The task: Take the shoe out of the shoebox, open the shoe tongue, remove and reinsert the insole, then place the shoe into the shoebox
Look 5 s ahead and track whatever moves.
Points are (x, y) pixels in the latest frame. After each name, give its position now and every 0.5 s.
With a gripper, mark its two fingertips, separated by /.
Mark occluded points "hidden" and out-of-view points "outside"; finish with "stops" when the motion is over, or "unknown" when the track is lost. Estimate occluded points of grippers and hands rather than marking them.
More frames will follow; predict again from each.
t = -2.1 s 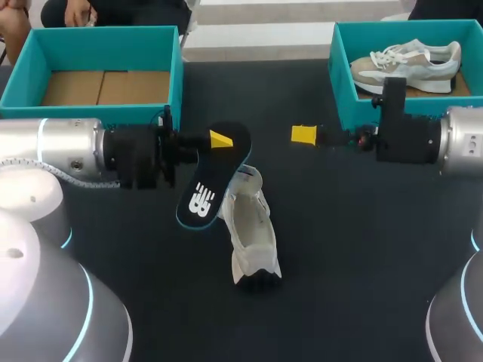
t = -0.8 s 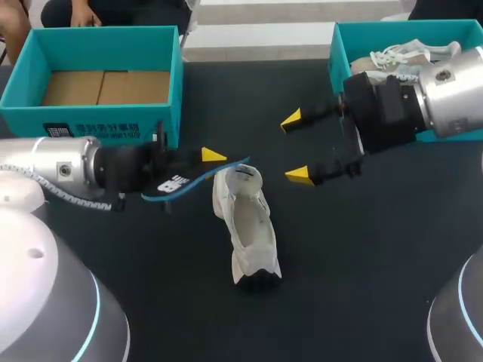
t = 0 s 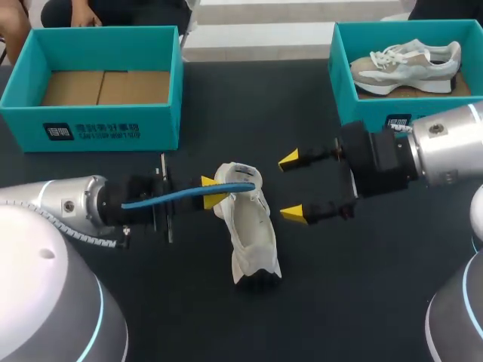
black insole with blue edge: (189, 194) (190, 203) (191, 221) (191, 226) (191, 226) (191, 226) (191, 226) (194, 227) (207, 231) (214, 241) (225, 244)
robot's left gripper: (227, 191)/(227, 194) (230, 198)/(230, 201) (227, 225)/(227, 229) (226, 225)/(226, 229) (226, 225)/(226, 229) (226, 225)/(226, 229) (226, 225)/(226, 229) (227, 225)/(227, 229) (239, 221)/(239, 224) (241, 231)/(242, 235) (253, 235)/(253, 238)
robot's right gripper: (282, 215)/(281, 173) (284, 227)/(282, 184) (284, 239)/(281, 196) (283, 237)/(279, 195) (291, 241)/(289, 200) (314, 236)/(307, 196) (295, 238)/(289, 199) (286, 244)/(280, 206) stops

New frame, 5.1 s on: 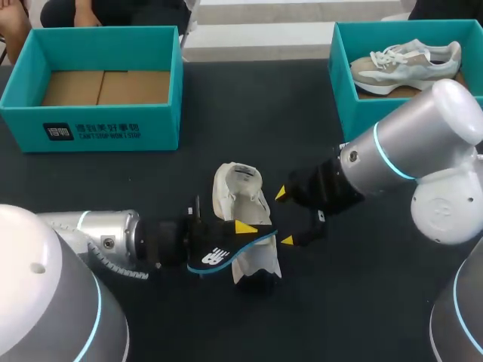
black insole with blue edge: (227, 244) (237, 241) (237, 239) (238, 235) (243, 233) (250, 233) (249, 232) (247, 223) (248, 220) stops
robot's left gripper: (257, 235)/(257, 238) (265, 234)/(265, 237) (258, 231)/(258, 234) (252, 226)/(253, 229) (253, 217)/(254, 232) (254, 215)/(255, 231) (253, 233)/(253, 236) (251, 229)/(251, 232) (252, 220)/(253, 231) (251, 233)/(251, 236) (246, 228)/(247, 231)

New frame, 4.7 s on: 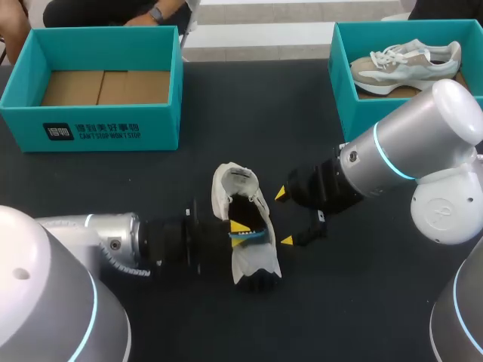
robot's left gripper: (249, 234)/(250, 237) (247, 227)/(247, 232) (249, 227)/(250, 240) (254, 242)/(254, 245) (251, 229)/(251, 234) (253, 230)/(254, 239) (256, 235)/(256, 237) (249, 228)/(250, 237) (245, 210)/(248, 232) (233, 198)/(233, 228) (235, 175)/(219, 218)

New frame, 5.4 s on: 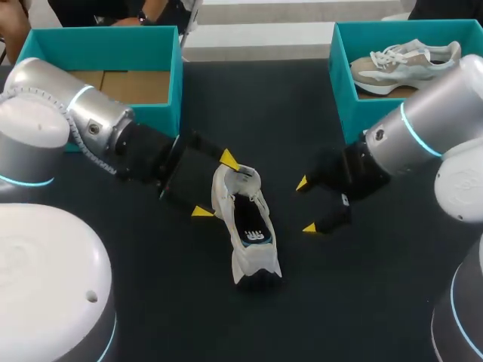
robot's left gripper: (237, 173)/(216, 214) (237, 174)/(216, 214) (225, 153)/(197, 187) (223, 150)/(209, 156) (232, 177)/(231, 177) (229, 181)/(228, 181) (234, 189)/(234, 189) (243, 209)/(243, 209) (244, 217)/(243, 217) (249, 229)/(248, 229) (252, 240)/(252, 240)
robot's right gripper: (305, 233)/(299, 197) (347, 213)/(342, 176) (362, 200)/(359, 161) stops

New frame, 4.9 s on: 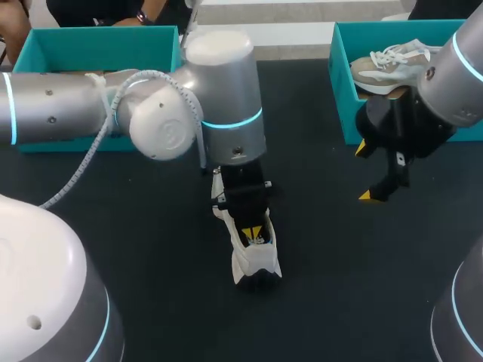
robot's left gripper: (252, 237)/(251, 238) (264, 233)/(264, 233) (264, 256)/(263, 256) (267, 241)/(267, 242) (260, 252)/(259, 252) (259, 248)/(258, 248) (250, 218)/(249, 218) (255, 219)/(237, 219) (265, 219)/(225, 220) (264, 204)/(223, 207) (261, 184)/(220, 189)

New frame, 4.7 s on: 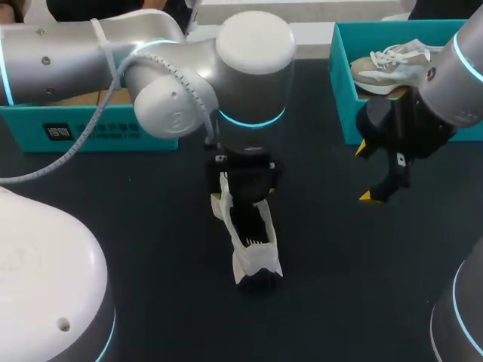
robot's left gripper: (262, 194)/(221, 198) (258, 181)/(226, 185) (251, 183)/(237, 184) (248, 190)/(234, 191) (251, 210)/(237, 211) (252, 209)/(238, 210) (253, 209)/(237, 213) (255, 198)/(212, 208) (248, 194)/(209, 215) (247, 207)/(224, 240) (248, 233)/(248, 269)

